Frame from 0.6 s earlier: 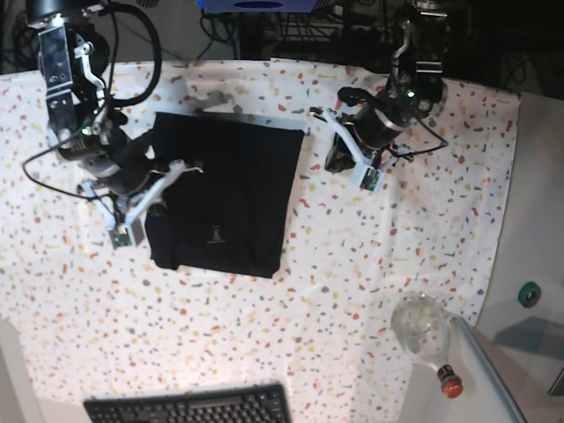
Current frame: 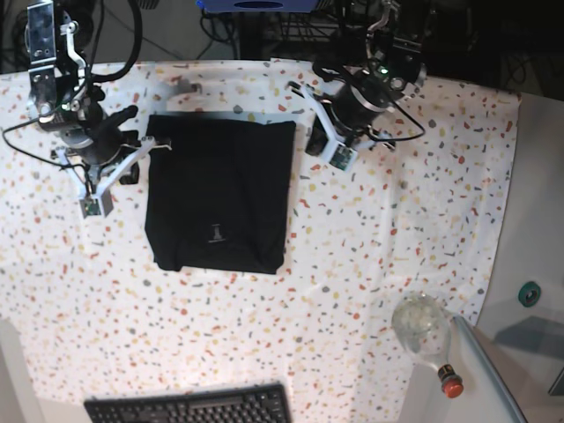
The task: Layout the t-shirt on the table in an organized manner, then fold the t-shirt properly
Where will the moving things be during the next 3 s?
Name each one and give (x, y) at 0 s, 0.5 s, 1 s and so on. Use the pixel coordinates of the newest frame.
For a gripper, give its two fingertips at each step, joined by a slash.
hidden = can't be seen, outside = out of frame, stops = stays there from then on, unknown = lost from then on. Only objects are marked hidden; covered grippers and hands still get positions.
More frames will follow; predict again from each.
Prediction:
robot's left gripper: (315, 149)/(315, 149) (294, 140)/(294, 140) (318, 158)/(318, 158) (354, 14)/(354, 14) outside outside outside
robot's right gripper: (132, 188)/(132, 188) (173, 167)/(173, 167) (159, 165)/(158, 165) (66, 37)/(65, 37) outside outside outside

